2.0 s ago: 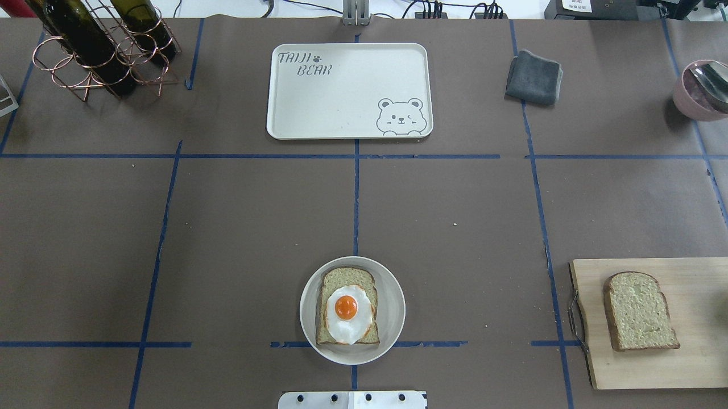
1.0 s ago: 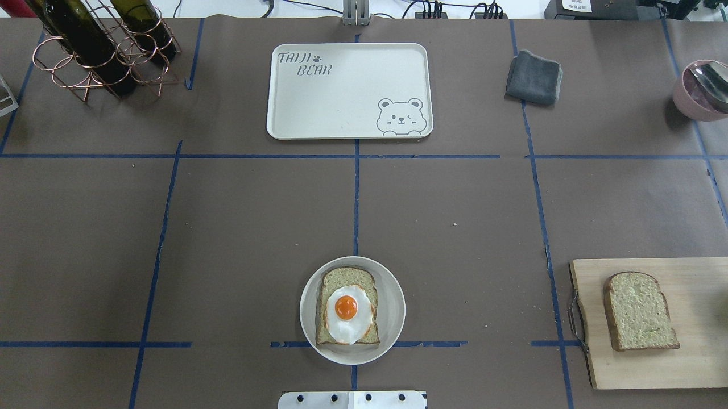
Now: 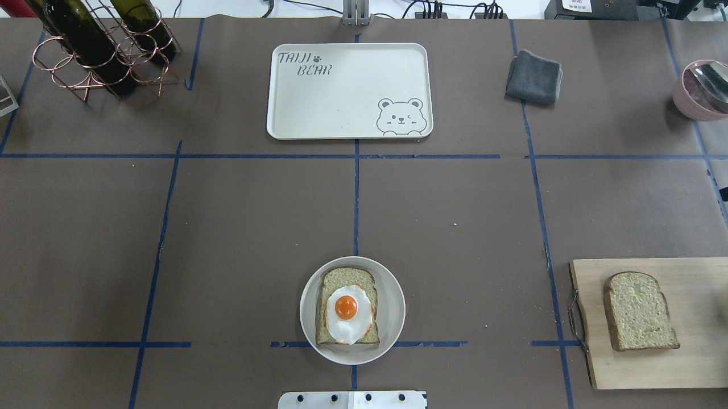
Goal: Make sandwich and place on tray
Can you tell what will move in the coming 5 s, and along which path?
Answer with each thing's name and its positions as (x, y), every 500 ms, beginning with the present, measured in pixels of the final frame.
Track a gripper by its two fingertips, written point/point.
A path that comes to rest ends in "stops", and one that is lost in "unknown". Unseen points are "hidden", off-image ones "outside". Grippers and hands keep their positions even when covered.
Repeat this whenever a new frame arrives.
plain bread slice: (640, 311) (640, 311) (640, 311) (640, 311) (643, 311) (638, 311) (634, 311) (598, 310) (488, 286) (381, 299) (350, 310)
robot's right gripper: (723, 198)/outside (681, 254)/(718, 255) (659, 282)/(696, 285) (646, 298)/(680, 300) (652, 306)/(673, 307) (656, 307)/(661, 307) (652, 307)/(656, 307) (624, 302)/(626, 302) (507, 274)/(508, 274) (408, 293)/(409, 294) (376, 312)/(378, 312)

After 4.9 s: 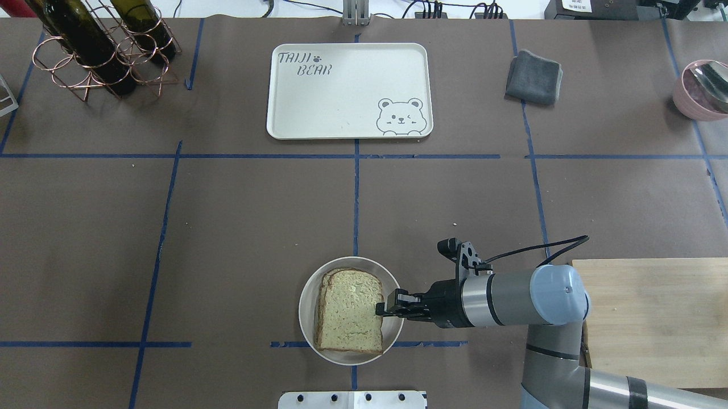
robot's left gripper: outside outside outside outside/(28, 177) (116, 241)/(149, 238) (205, 297)/(235, 291) (265, 295)/(292, 289) (281, 306)/(302, 302) (288, 316)/(300, 314) (292, 323)/(302, 321) (297, 328)/(305, 327)
robot's right gripper: (379, 309)/(381, 309) (374, 311)/(376, 312) (365, 299)/(380, 306) (388, 263)/(416, 278) (488, 207)/(513, 228) (530, 198)/(555, 218) stops

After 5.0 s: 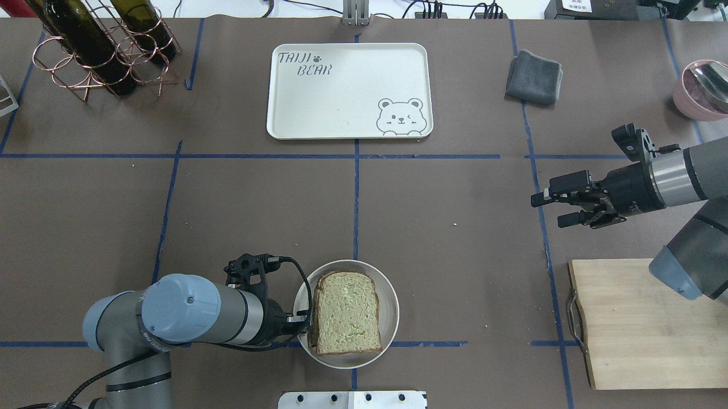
plain bread slice: (346, 312) (346, 315) (367, 312) (372, 235) (378, 157) (368, 95) (361, 73) stops
round white plate: (346, 314) (347, 317) (361, 315) (366, 240) (371, 165) (363, 105) (355, 85) stops
bread slice with egg topping: (341, 310) (341, 312) (356, 310) (362, 240) (368, 168) (360, 108) (353, 88) stops
robot's left gripper: (297, 328)/(305, 327) (300, 329)/(304, 329) (316, 327)/(318, 326) (335, 281)/(337, 280) (342, 196)/(343, 194) (345, 137)/(346, 135) (342, 120)/(343, 118) (342, 119)/(343, 117) (331, 126)/(336, 116) (271, 163)/(281, 152) (151, 183)/(166, 180)
robot's right gripper: (532, 203)/(557, 221) (533, 203)/(557, 221) (540, 204)/(564, 223) (549, 202)/(573, 221) (567, 203)/(590, 223) (574, 206)/(597, 226) (575, 207)/(597, 226) (576, 207)/(598, 227) (582, 200)/(604, 221) (613, 170)/(637, 193) (655, 164)/(686, 174)

